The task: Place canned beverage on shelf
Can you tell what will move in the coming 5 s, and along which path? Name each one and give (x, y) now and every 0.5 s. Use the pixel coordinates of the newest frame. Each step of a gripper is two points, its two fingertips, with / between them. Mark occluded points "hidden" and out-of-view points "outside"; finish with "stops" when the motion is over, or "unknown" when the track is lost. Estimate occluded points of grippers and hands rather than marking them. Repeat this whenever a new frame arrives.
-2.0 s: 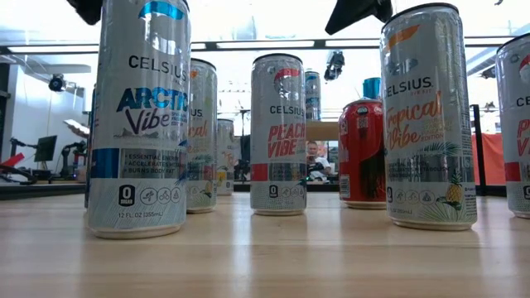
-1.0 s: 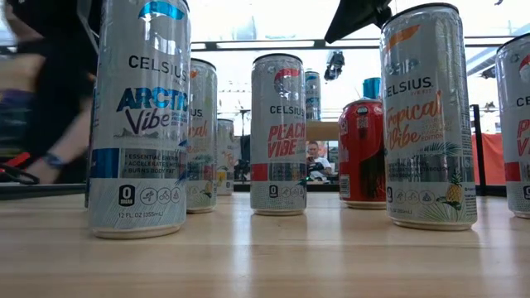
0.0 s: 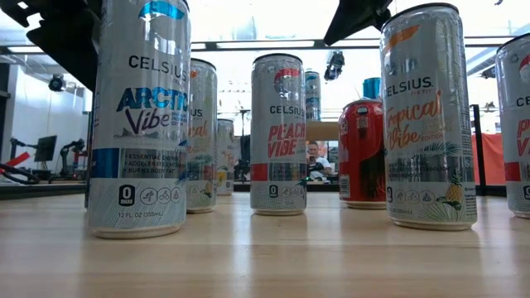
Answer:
slim blue can: (107, 145) (132, 104) (157, 64) (182, 23) (207, 22) (231, 20) (252, 19) (257, 17) (303, 39) (352, 58) (374, 77)
robot's left gripper: (137, 116)/(111, 102) (135, 99)/(120, 86) (159, 33)/(154, 17) outside outside outside outside outside outside outside outside
robot's right gripper: (325, 43)/(325, 43) (323, 46)/(323, 46) (308, 39)/(308, 39) (284, 13)/(285, 13) outside/(276, 8) (239, 2)/(253, 16) (232, 4)/(246, 12) (241, 1)/(253, 12) (288, 35)/(299, 40) (341, 50)/(352, 56) (366, 78)/(379, 84)

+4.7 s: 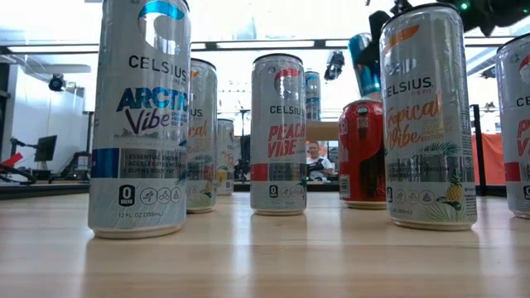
slim blue can: (366, 66) (379, 85) (385, 91) stops
robot's left gripper: outside outside outside outside outside outside outside (185, 4)/outside stops
robot's right gripper: (355, 61)/(366, 67) (369, 81)/(381, 86) (373, 86)/(385, 91) (373, 88)/(390, 95) (368, 74)/(385, 80) (366, 49)/(383, 56) (349, 34)/(359, 43) (374, 40)/(376, 41) (378, 56)/(378, 56) stops

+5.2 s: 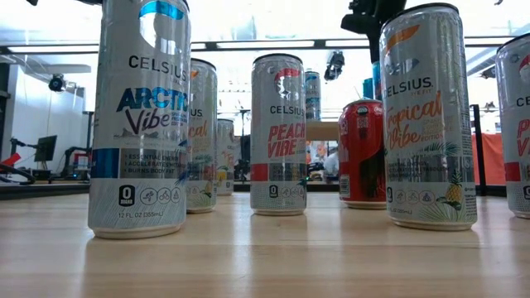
robot's right gripper: (374, 64)/(374, 64) (375, 64)/(375, 64) (374, 53)/(375, 53) (388, 57)/(389, 57) (390, 58)/(390, 58) (389, 58)/(389, 58) (387, 72)/(387, 72) (389, 74)/(389, 74) (394, 74)/(394, 74) (394, 74)/(394, 74) (371, 66)/(371, 66)

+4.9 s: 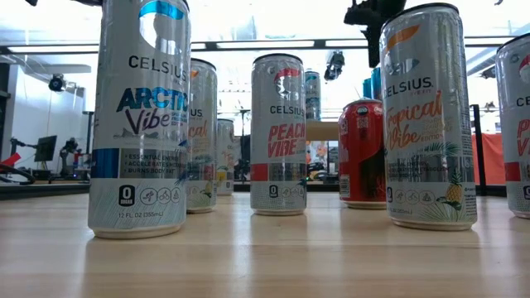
robot's left gripper: (185, 9)/(174, 2) (185, 9)/(174, 2) (185, 9)/(174, 2) (185, 9)/(174, 2) (185, 9)/(174, 2) (185, 9)/(174, 2) (185, 9)/(174, 2) (195, 12)/(186, 3) (200, 15)/(193, 3) stops
robot's right gripper: (371, 68)/(372, 68) (372, 68)/(372, 68) (373, 70)/(373, 70) (380, 67)/(380, 66) (397, 56)/(397, 56) (402, 71)/(403, 71) (394, 73)/(394, 72) (361, 56)/(361, 56) (366, 67)/(366, 67) stops

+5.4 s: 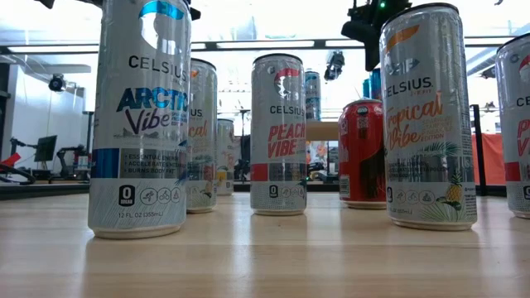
robot's left gripper: (200, 15)/(193, 2) (200, 15)/(192, 3) (200, 16)/(192, 2) (200, 17)/(193, 1) (200, 18)/outside (207, 31)/(201, 15) (217, 36)/(212, 20) (178, 73)/(172, 58) (172, 64)/(161, 41) (183, 39)/(168, 7) (202, 54)/(189, 27)
robot's right gripper: (368, 71)/(368, 70) (372, 72)/(372, 72) (362, 59)/(362, 59) (338, 26)/(338, 27) (322, 59)/(322, 59) (307, 44)/(307, 44) (307, 44)/(307, 44) (308, 47)/(308, 47) stops

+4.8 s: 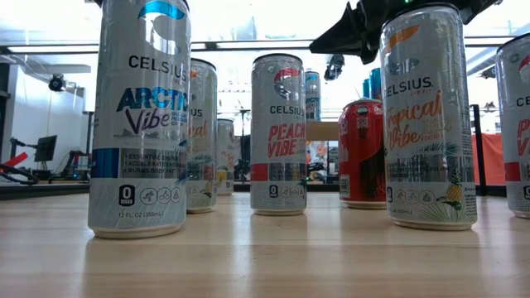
white Celsius Tropical Vibe can: (192, 136) (192, 136) (191, 136) (191, 136) (191, 136) (191, 136) (193, 136) (196, 135) (199, 135) (197, 116) (195, 99)
robot's left gripper: (191, 43)/(176, 8) (204, 62)/(190, 38) (199, 67)/(179, 43) (203, 56)/(184, 45) (205, 60)/(187, 47) (206, 74)/(187, 58) (206, 99)/(188, 83) (213, 102)/(199, 85) (214, 100)/(201, 85) (215, 98)/(202, 82) (207, 56)/(196, 37)

